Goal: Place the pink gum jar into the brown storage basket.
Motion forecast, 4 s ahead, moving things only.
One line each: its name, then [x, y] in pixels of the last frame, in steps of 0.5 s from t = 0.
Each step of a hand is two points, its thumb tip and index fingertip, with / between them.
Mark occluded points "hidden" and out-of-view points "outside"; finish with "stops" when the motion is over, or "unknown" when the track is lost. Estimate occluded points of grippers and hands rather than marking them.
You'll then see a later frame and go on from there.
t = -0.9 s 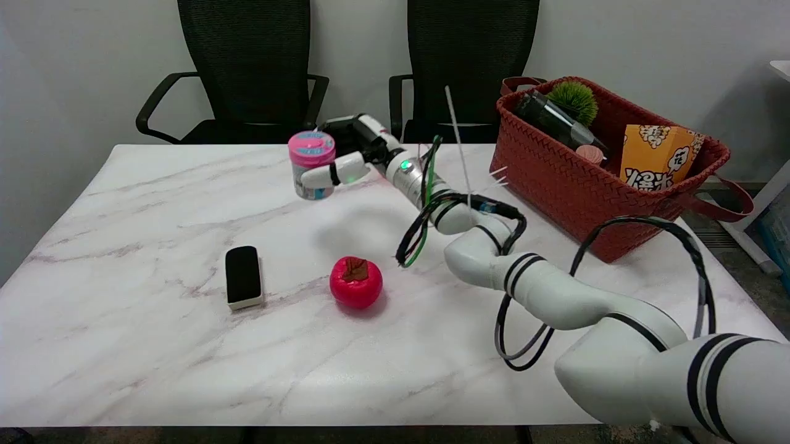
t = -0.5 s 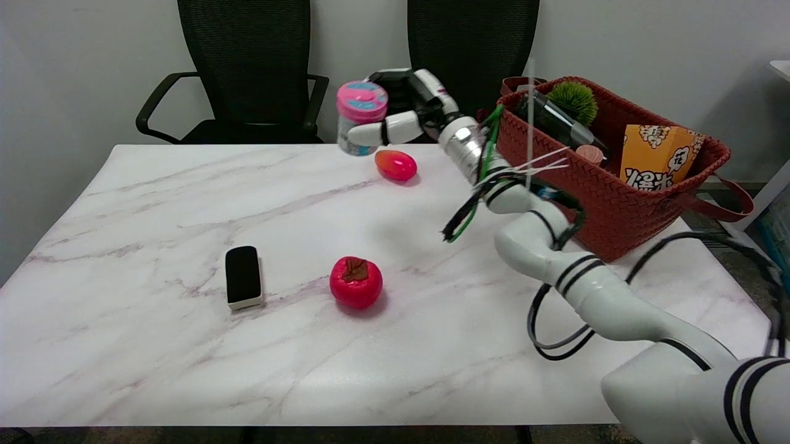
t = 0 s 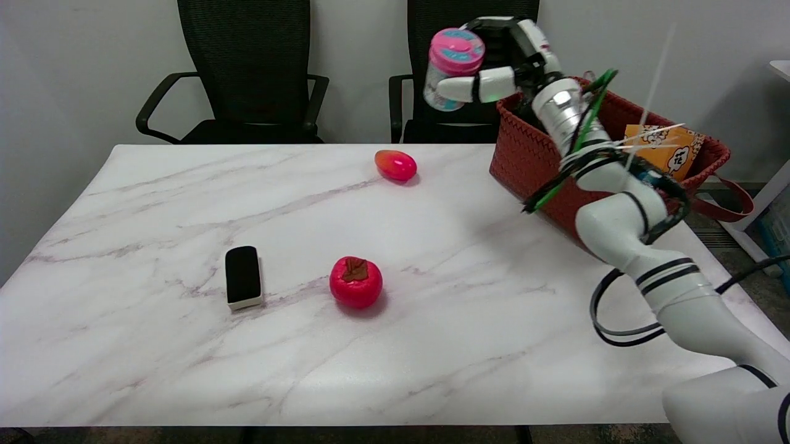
pink gum jar: [453, 69] [538, 56] [595, 61] [618, 68] [623, 71] [622, 77] hidden hidden hidden
robot hand: [438, 89]/[452, 39] [522, 72]/[538, 27] [577, 74]/[598, 33] [598, 79]/[621, 39] [604, 82]/[628, 42] [603, 87]/[626, 49] [599, 96]/[624, 53] [595, 105]/[622, 55] [592, 111]/[621, 57]

